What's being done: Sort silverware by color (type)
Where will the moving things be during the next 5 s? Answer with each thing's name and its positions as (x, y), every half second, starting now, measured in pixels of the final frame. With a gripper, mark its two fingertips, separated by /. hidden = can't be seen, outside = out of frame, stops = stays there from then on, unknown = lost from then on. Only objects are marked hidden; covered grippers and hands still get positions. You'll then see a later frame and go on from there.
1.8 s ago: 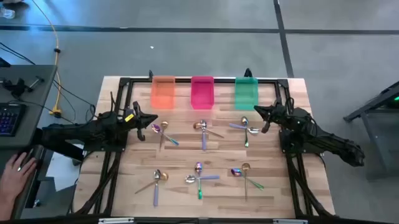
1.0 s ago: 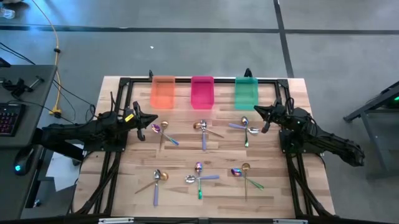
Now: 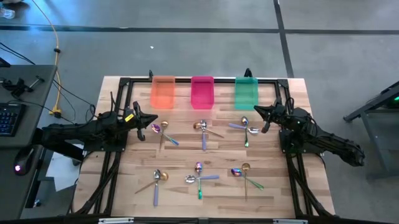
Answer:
silver spoon with lavender handle: (244, 128) (244, 128) (244, 128) (244, 128) (244, 128) (244, 128) (243, 129) (241, 129) (246, 95) stops
robot's right gripper: (254, 107)/(254, 107) (255, 105)/(255, 105) (260, 100)/(260, 100) (246, 104)/(246, 104) (235, 120)/(238, 116) (233, 129)/(236, 123) (234, 130)/(236, 126) (230, 127)/(230, 126) (238, 86)/(239, 86) (238, 87)/(239, 87) (239, 89)/(240, 89)

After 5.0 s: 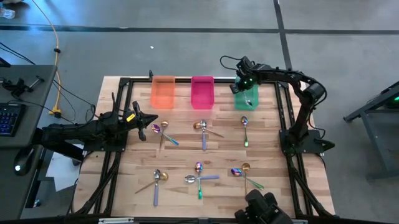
robot's left gripper: (158, 116)/(158, 116) (159, 119)/(159, 119) (162, 126)/(162, 126) (166, 133)/(166, 133) (169, 135)/(169, 135) (167, 146)/(167, 146) (155, 162)/(155, 164) (147, 177)/(149, 182) (151, 180)/(153, 184) stops
robot's right gripper: (239, 89)/(240, 89) (234, 86)/(236, 85) (224, 102)/(224, 102) (220, 113)/(220, 113) (219, 111)/(220, 109) stops

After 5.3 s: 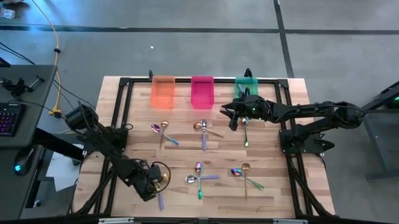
slender gold spoon: (154, 185) (151, 181) (170, 154) (189, 114) (189, 91) (188, 90) (191, 88) (198, 83) (200, 86) (202, 90) (202, 94)
robot's left gripper: (150, 181)/(151, 185) (148, 180)/(148, 180) (171, 154)/(171, 154) (190, 114)/(190, 114) (191, 95)/(191, 95) (190, 94)/(190, 94) (187, 87)/(187, 90) (184, 90)/(184, 93) stops
robot's right gripper: (220, 111)/(222, 107) (220, 111)/(221, 107) (219, 109)/(220, 105) (210, 112)/(210, 108) (191, 105)/(193, 97) (187, 97)/(187, 96) (193, 92)/(193, 92) (201, 88)/(201, 88) (205, 95)/(205, 95) stops

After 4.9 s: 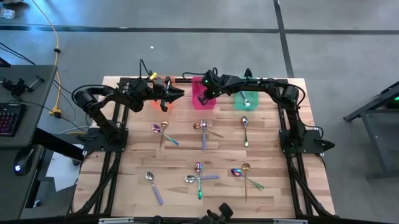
iridescent rainbow spoon: (247, 178) (247, 178) (247, 178) (247, 178) (247, 178) (247, 178) (247, 178) (247, 178) (247, 179) (239, 178) (219, 154)
robot's left gripper: (184, 92)/(184, 94) (185, 93)/(185, 96) (188, 104)/(188, 105) (192, 113)/(192, 113) (193, 116)/(193, 116) (193, 116)/(193, 116) (193, 116)/(193, 116) (193, 116)/(193, 116) (194, 115)/(194, 115) (194, 115)/(194, 115) (193, 117)/(193, 118)
robot's right gripper: (205, 95)/(207, 94) (206, 86)/(207, 86) (217, 101)/(217, 101) (232, 138)/(232, 138) (245, 167)/(247, 162) (243, 176)/(245, 170) (241, 177)/(243, 171) (242, 178)/(245, 173) (242, 176)/(243, 174) (236, 177)/(236, 177) (211, 154)/(211, 154)

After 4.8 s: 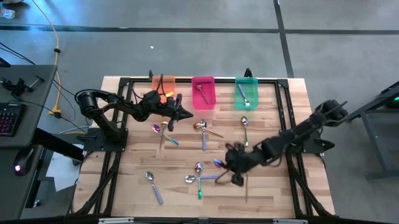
iridescent rainbow spoon: (228, 168) (205, 133) (203, 128) (202, 125) (200, 117) (183, 96) (167, 88) (165, 90) (164, 92) stops
robot's left gripper: (193, 117)/(193, 117) (195, 119)/(194, 123) (202, 121)/(201, 128) (207, 124)/(206, 130) (206, 120)/(206, 121) (185, 98)/(185, 98) (168, 89)/(168, 89) (165, 91)/(165, 91) (164, 90)/(166, 91) (174, 90)/(174, 90) (180, 117)/(180, 117)
robot's right gripper: (224, 166)/(224, 166) (203, 132)/(203, 132) (202, 126)/(202, 126) (202, 125)/(202, 125) (202, 117)/(202, 115) (213, 105)/(213, 103) (214, 102)/(214, 102) (214, 103)/(214, 103) (214, 104)/(214, 104) (215, 107)/(215, 107) (207, 124)/(207, 124)

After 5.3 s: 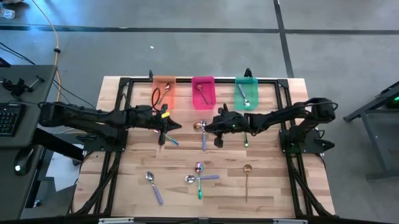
robot's left gripper: (182, 127)/(182, 127) (184, 136)/(184, 136) (184, 137)/(184, 137) (193, 144)/(193, 144) (187, 138)/(187, 138) (183, 132)/(183, 132) (182, 125)/(182, 125) stops
robot's right gripper: (205, 129)/(205, 129) (205, 134)/(206, 129) (207, 136)/(208, 131) (210, 131)/(211, 127) (211, 131)/(213, 127) (213, 131)/(215, 127) (212, 133)/(213, 129) (214, 135)/(215, 131) (214, 135)/(215, 132) (215, 134)/(215, 134) (211, 132)/(211, 131)

